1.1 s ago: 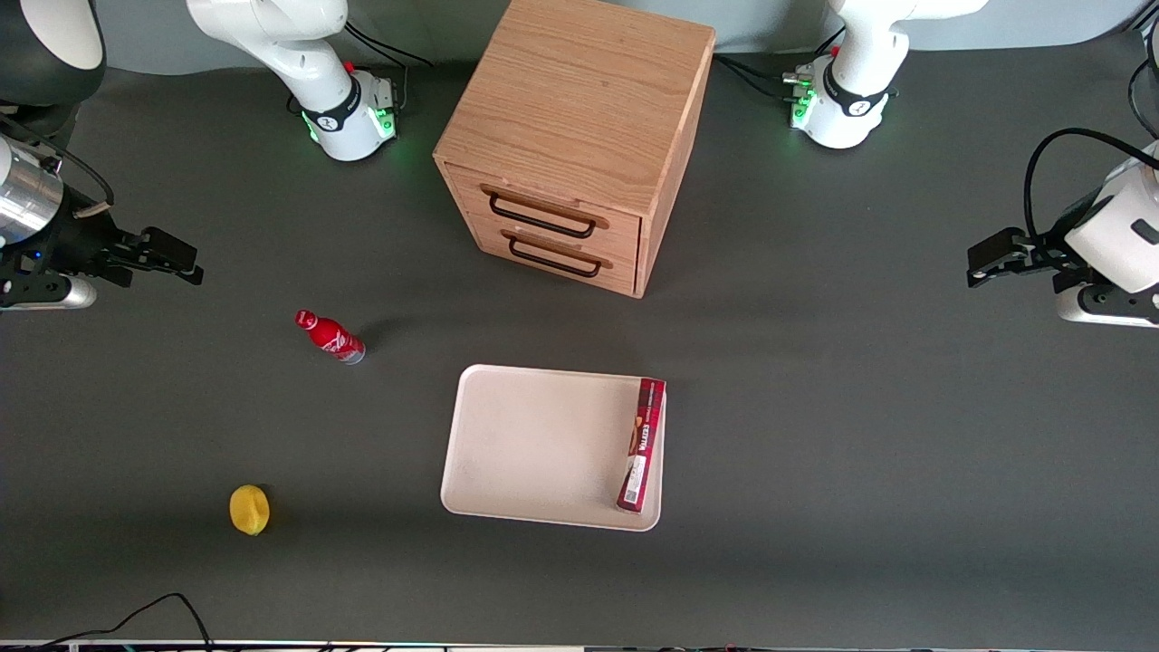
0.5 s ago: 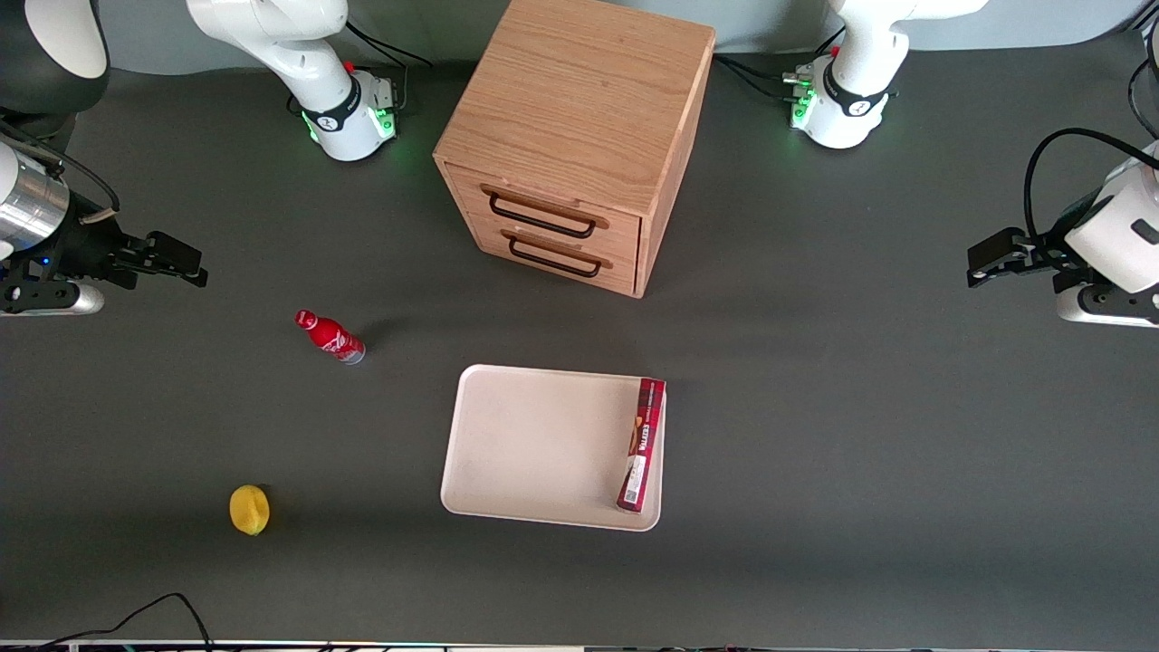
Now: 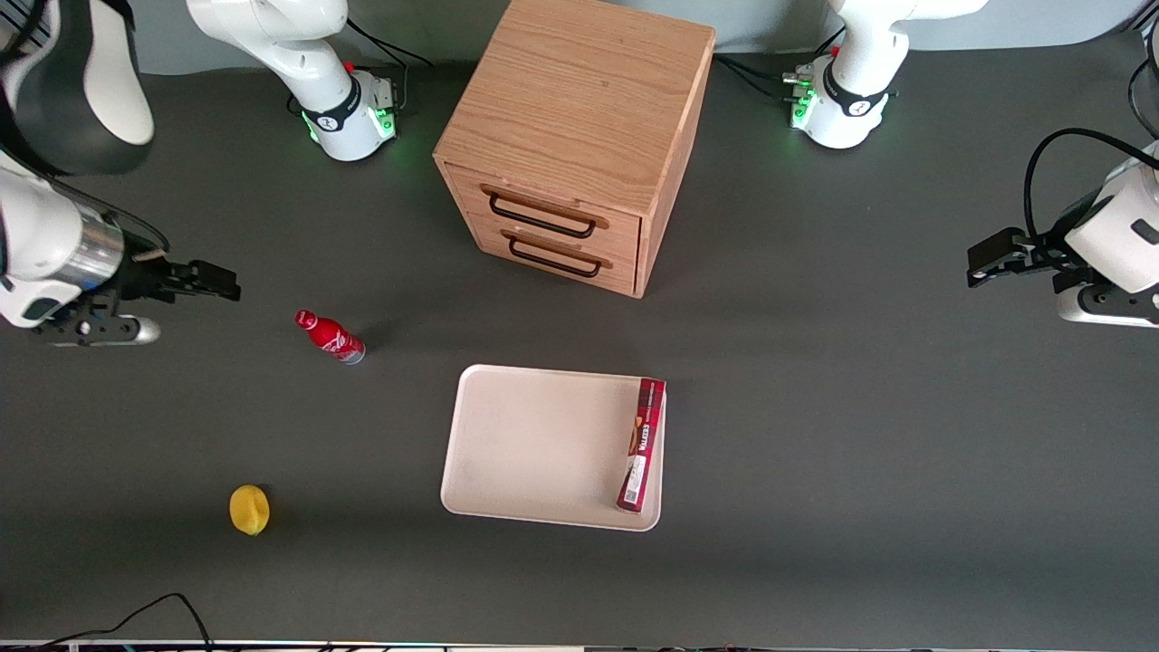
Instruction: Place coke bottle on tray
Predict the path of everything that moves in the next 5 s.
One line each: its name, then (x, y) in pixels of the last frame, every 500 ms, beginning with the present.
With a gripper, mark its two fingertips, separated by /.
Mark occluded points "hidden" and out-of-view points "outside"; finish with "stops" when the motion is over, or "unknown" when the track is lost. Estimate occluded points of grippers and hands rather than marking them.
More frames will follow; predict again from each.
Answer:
red coke bottle: (331, 337) (331, 337) (331, 337) (331, 337) (328, 338) (292, 320) (315, 327) (348, 339) (420, 366) (477, 412) (482, 451)
gripper: (179, 298)/(239, 296) (253, 326)/(304, 323) (273, 330)/(321, 327) (295, 327)/(324, 325) (303, 326)/(319, 324) (264, 308)/(283, 307) (184, 260)/(207, 259) (256, 319)/(278, 321) (395, 348)/(415, 354) (458, 411)/(476, 418) (461, 437)/(478, 444)

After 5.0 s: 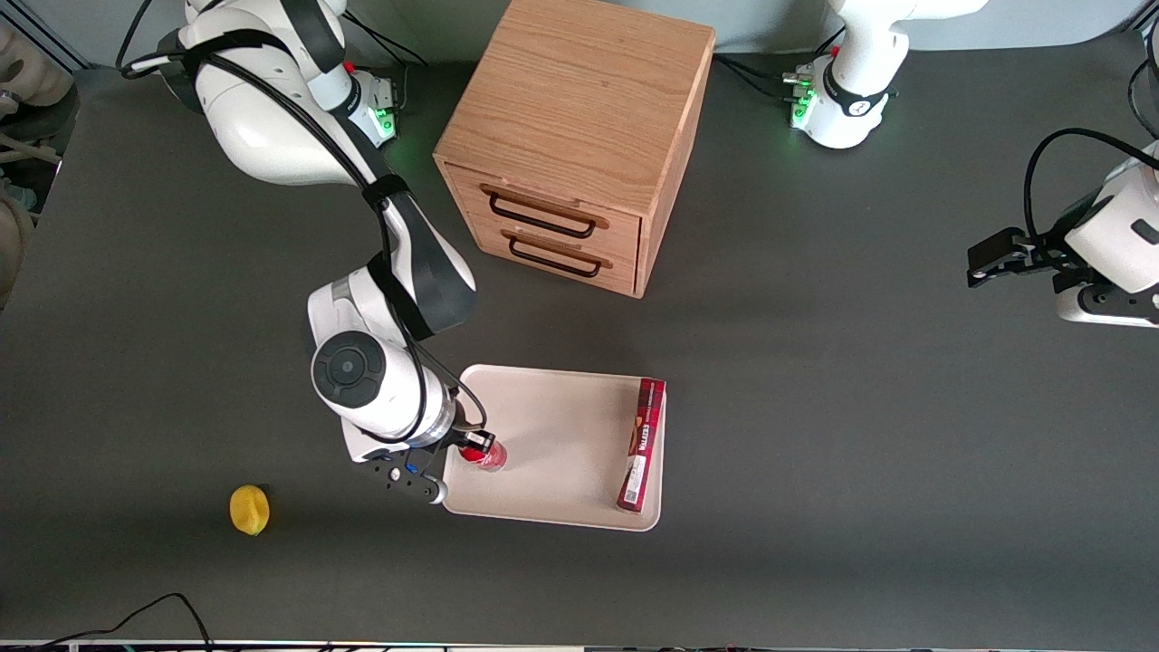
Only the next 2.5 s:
gripper: (461, 437)/(478, 444) (464, 447)/(481, 454) (442, 445)/(487, 463) (360, 404)/(416, 423) (267, 305)/(328, 313) (195, 248)/(255, 248)

